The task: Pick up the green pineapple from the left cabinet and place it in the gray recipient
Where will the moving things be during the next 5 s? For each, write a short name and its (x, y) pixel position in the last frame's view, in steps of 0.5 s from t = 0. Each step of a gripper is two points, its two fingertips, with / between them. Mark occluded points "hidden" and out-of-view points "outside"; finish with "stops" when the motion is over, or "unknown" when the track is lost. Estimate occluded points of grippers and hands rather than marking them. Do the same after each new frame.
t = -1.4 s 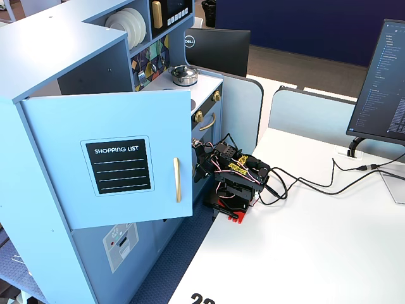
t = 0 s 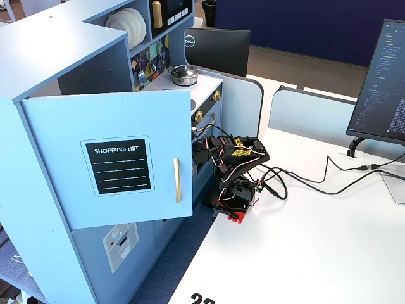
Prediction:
black robot gripper: (173, 160)/(172, 164) (161, 155)/(158, 161) (149, 149)/(143, 160) (139, 148)/(133, 160) (129, 153)/(125, 161) (125, 155)/(122, 160) (147, 142)/(145, 148) (164, 132)/(161, 138) (165, 110)/(162, 116) (149, 92)/(146, 97) (150, 90)/(147, 98)

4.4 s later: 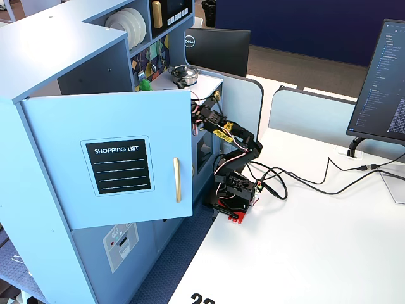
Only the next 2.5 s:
black robot gripper: (149, 92)/(146, 97) (150, 90)/(147, 98) (151, 89)/(148, 99) (158, 104)/(156, 114) (174, 144)/(174, 150) (189, 184)/(192, 186)

